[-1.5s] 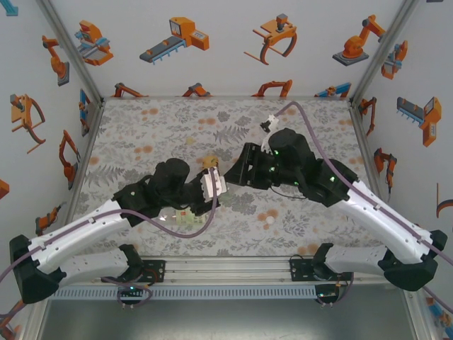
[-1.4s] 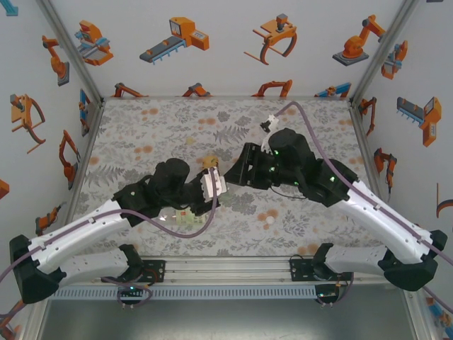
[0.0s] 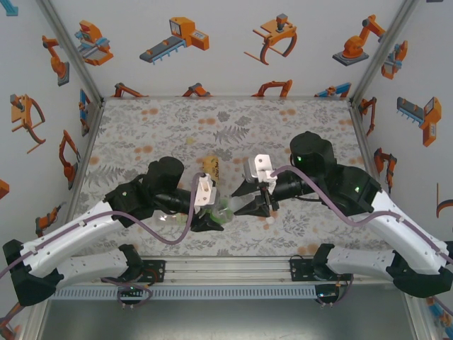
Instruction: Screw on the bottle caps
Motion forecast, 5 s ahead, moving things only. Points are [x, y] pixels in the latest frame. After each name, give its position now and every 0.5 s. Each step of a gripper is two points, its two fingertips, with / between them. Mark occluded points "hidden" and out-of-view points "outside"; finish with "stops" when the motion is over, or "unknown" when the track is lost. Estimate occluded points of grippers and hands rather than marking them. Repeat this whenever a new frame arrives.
clear bottle with green label: [227, 208] [226, 202] [226, 195] [230, 187] [251, 168] [262, 147] [265, 140] stops
robot's left gripper: [230, 207]/[228, 224] [229, 204]/[228, 221] [226, 188]/[230, 203] [223, 169]/[234, 197] [193, 158]/[213, 181] [163, 163]/[188, 174] [154, 170]/[180, 178] [159, 171]/[184, 178] [175, 165]/[200, 172] [194, 157]/[219, 159] [200, 168]/[224, 171]
robot's right gripper: [231, 209]/[228, 192] [228, 195]/[229, 184] [237, 166]/[245, 168] [242, 163]/[250, 166] [259, 143]/[267, 145] [262, 116]/[270, 115] [264, 114]/[272, 114] [262, 111]/[274, 110] [270, 108]/[283, 108] [281, 143]/[294, 143] [286, 157]/[300, 157]

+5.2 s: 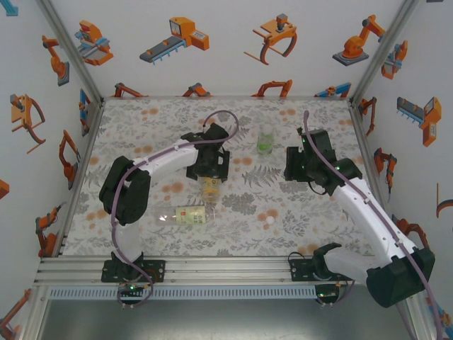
clear bottle with orange-yellow label: [210, 177] [206, 170] [202, 164] [178, 161] [165, 167] [162, 170] [161, 171] [163, 170] [162, 170] [160, 172] [158, 176]
robot's left gripper: [201, 168]/[224, 170] [205, 175]/[220, 175] [202, 165]/[215, 165] [170, 152]/[185, 150] [159, 161]/[174, 160] [153, 165]/[167, 165] [155, 165]/[169, 165] [158, 164]/[172, 164] [156, 164]/[171, 164] [154, 167]/[168, 166] [154, 167]/[168, 167]
robot's right gripper: [287, 160]/[300, 161] [286, 162]/[299, 163] [280, 163]/[293, 163] [248, 150]/[258, 149] [214, 140]/[224, 138] [199, 133]/[209, 130] [185, 137]/[195, 133] [183, 132]/[192, 128] [184, 130]/[191, 128] [187, 132]/[193, 130] [201, 146]/[208, 143]

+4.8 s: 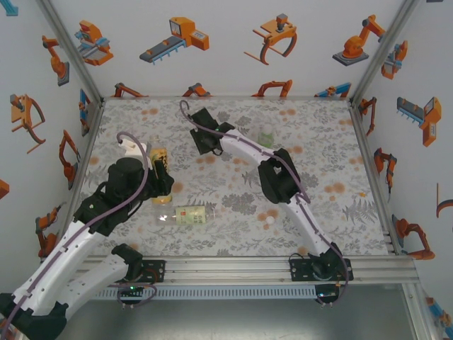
clear bottle with orange-yellow label: [159, 173] [156, 180] [152, 187] [154, 187] [156, 185] [159, 185] [162, 184] stops
robot's left gripper: [153, 167]/[168, 167] [152, 172]/[166, 171] [147, 182]/[161, 181] [150, 184]/[163, 184] [152, 180]/[165, 180] [155, 179]/[167, 178] [158, 177]/[170, 177] stops
robot's right gripper: [196, 141]/[202, 138] [215, 158]/[222, 155] [234, 175]/[241, 172] [245, 195]/[253, 192] [242, 197]/[251, 195] [240, 197]/[248, 195] [234, 212]/[244, 209] [235, 215]/[245, 212] [236, 217]/[246, 214] [234, 213]/[243, 211] [234, 214]/[243, 212]

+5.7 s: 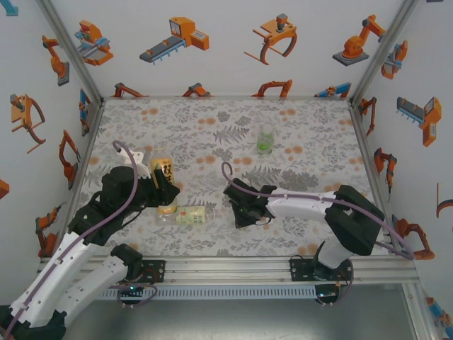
clear bottle with orange-yellow label: [163, 183] [163, 183] [163, 184] [164, 183] [165, 182] [166, 182] [168, 183] [179, 185] [191, 188] [203, 192] [216, 200]
robot's left gripper: [160, 177]/[173, 176] [160, 177]/[172, 176] [159, 179]/[172, 178] [161, 178]/[174, 177] [162, 177]/[174, 176] [164, 178]/[177, 177] [164, 178]/[177, 178] [164, 179]/[176, 179] [180, 177]/[192, 181] [204, 183]/[212, 196] [219, 193]/[222, 210]
robot's right gripper: [234, 215]/[238, 214] [237, 199]/[240, 200] [253, 198]/[261, 200] [248, 190]/[257, 190] [240, 196]/[252, 195] [239, 202]/[249, 200] [238, 201]/[247, 199] [238, 201]/[246, 199] [238, 189]/[246, 187] [248, 177]/[255, 173] [252, 191]/[256, 182]

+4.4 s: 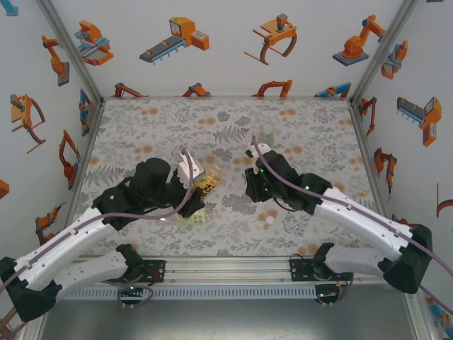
clear bottle with orange-yellow label: [200, 190] [213, 198] [223, 205] [224, 209] [223, 211] [223, 211] [223, 212] [223, 214] [223, 215] [223, 215] [220, 211]
yellow bottle cap: hidden hidden [254, 200] [251, 206] [249, 209] [246, 210] [245, 212] [245, 213] [245, 214] [244, 213] hidden
robot's left gripper: [201, 182]/[209, 194] [217, 193]/[221, 210] [225, 201]/[225, 218] [222, 204]/[222, 221] [221, 203]/[221, 221] [222, 204]/[222, 222] [222, 207]/[222, 225] [224, 209]/[223, 226] [223, 210]/[222, 227] [222, 212]/[222, 228] [219, 205]/[220, 222]
robot's right gripper: [244, 180]/[252, 177] [253, 185]/[258, 177] [249, 202]/[251, 191] [246, 210]/[246, 198] [244, 210]/[244, 198] [242, 211]/[242, 200] [239, 215]/[238, 203] [239, 217]/[238, 205] [238, 219]/[237, 207] [237, 217]/[237, 205] [234, 197]/[240, 192]

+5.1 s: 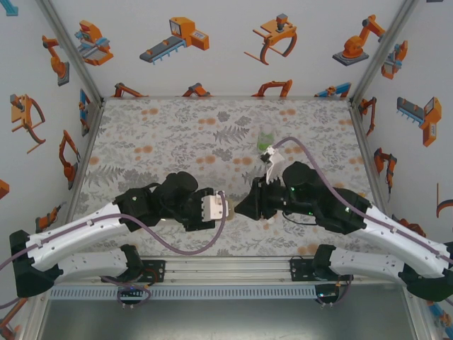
robot's left gripper: [219, 204]/[220, 221] [218, 200]/[219, 216] [225, 199]/[225, 216] [224, 207]/[224, 225] [224, 211]/[224, 228] [225, 212]/[224, 228] [222, 211]/[222, 228] [218, 203]/[220, 219] [221, 200]/[223, 217] [224, 205]/[224, 222] [225, 209]/[225, 225]
robot's right gripper: [235, 194]/[241, 192] [242, 189]/[247, 193] [241, 171]/[254, 172] [251, 202]/[255, 183] [240, 221]/[236, 203] [237, 221]/[233, 205] [232, 213]/[231, 202] [240, 187]/[246, 187] [237, 180]/[247, 182] [244, 186]/[251, 174] [241, 221]/[238, 202]

